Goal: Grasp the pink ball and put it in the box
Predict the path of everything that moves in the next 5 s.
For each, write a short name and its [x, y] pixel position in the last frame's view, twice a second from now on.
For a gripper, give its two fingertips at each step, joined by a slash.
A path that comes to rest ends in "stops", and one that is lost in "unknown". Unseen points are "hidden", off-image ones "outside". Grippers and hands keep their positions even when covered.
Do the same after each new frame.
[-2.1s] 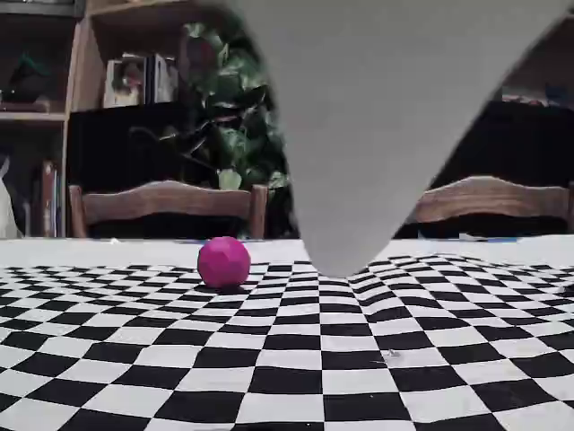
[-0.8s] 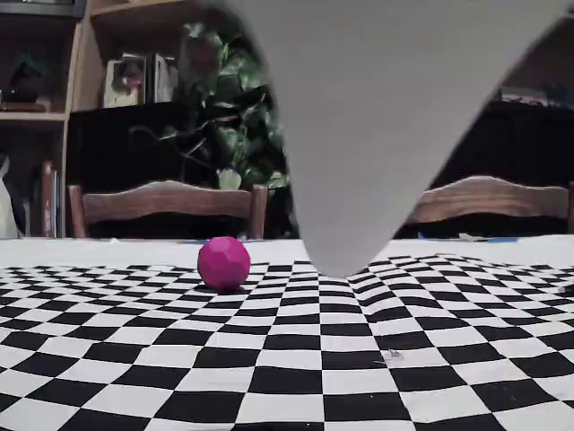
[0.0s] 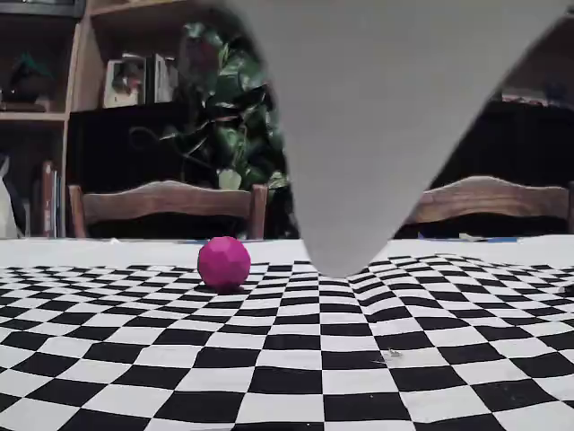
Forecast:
pink ball: [223, 263] [223, 263] [223, 263] [223, 263] [223, 263] [221, 263] [218, 263] [215, 263] [215, 263] [223, 263] [270, 262]

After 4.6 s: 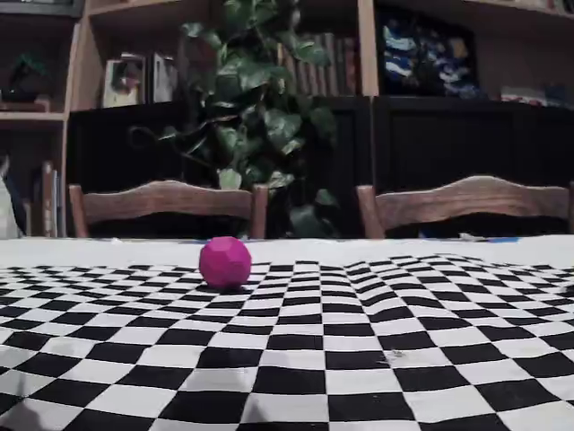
pink ball: [225, 263] [281, 262] [336, 261] [336, 261] [336, 261] [335, 261] [325, 261] [315, 261] [306, 261] stops
white robot gripper: outside outside outside outside outside outside outside outside [172, 69]/[342, 71] [181, 104]/[340, 107] [189, 122]/[337, 125]

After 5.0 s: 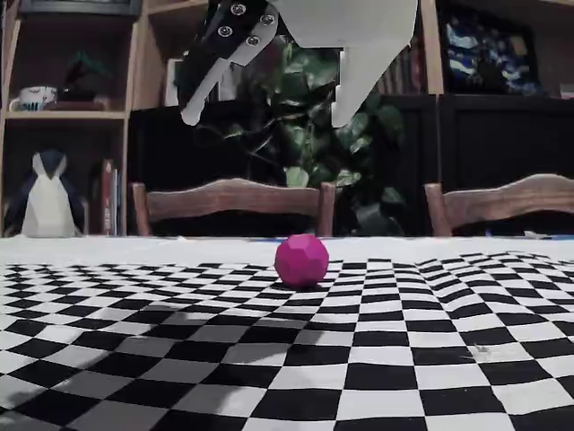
pink ball: [301, 260] [298, 260] [295, 260] [290, 260] [284, 260] [279, 260] [275, 260] [273, 260] [269, 259] [265, 259] [270, 259]
white robot gripper: [189, 122]/[337, 125] [196, 145]/[336, 148] [202, 169]/[335, 172] [207, 186]/[334, 190] [211, 200]/[334, 203] [215, 214]/[333, 217] [218, 225]/[332, 227] [221, 233]/[331, 233] [222, 239]/[330, 240] [223, 244]/[329, 246] [224, 248]/[329, 250]

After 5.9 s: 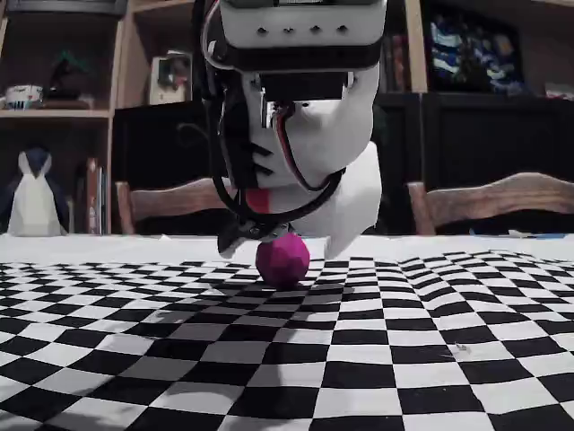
pink ball: [283, 260] [283, 260] [283, 260] [283, 260] [285, 260] [295, 261] [302, 258] [302, 240] [302, 221] [301, 200] [301, 169]
white robot gripper: [226, 256]/[329, 258] [226, 258]/[329, 259] [226, 259]/[329, 261] [226, 261]/[329, 263] [230, 263]/[329, 265] [252, 265]/[331, 265] [270, 263]/[333, 263] [270, 247]/[333, 246] [269, 231]/[333, 230] [269, 212]/[333, 211] [268, 184]/[333, 182]

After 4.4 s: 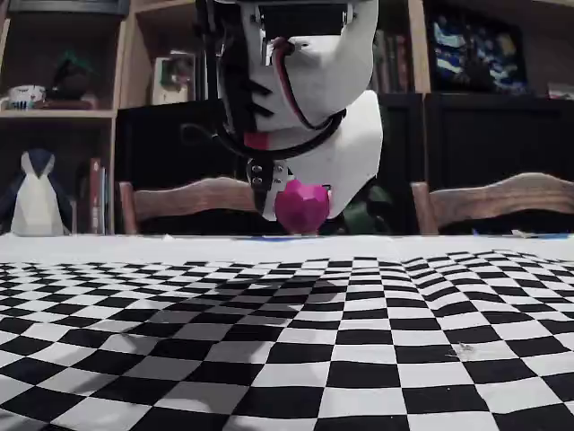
pink ball: [301, 206] [301, 175] [301, 145] [301, 129] [301, 122] [301, 116] [301, 110] [300, 103] [300, 101] [301, 129] [301, 156]
white robot gripper: [269, 218]/[333, 216] [268, 190]/[333, 188] [267, 161]/[333, 160] [266, 146]/[333, 144] [266, 140]/[333, 138] [266, 133]/[333, 131] [266, 127]/[332, 125] [266, 121]/[332, 119] [266, 119]/[332, 116] [266, 145]/[332, 143] [266, 172]/[333, 170]

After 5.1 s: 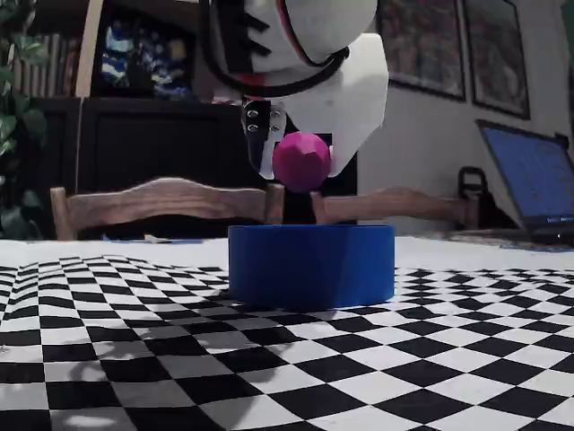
pink ball: [301, 162] [301, 165] [301, 176] [301, 187] [302, 198] [302, 208] hidden hidden hidden hidden hidden
white robot gripper: [266, 177]/[333, 175] [267, 180]/[333, 177] [268, 189]/[333, 187] [268, 200]/[333, 198] [269, 210]/[334, 208] [269, 220]/[335, 218] [250, 211]/[333, 212] [231, 203]/[331, 205] [225, 177]/[329, 181] [272, 84]/[321, 87] [309, 9]/[315, 12]

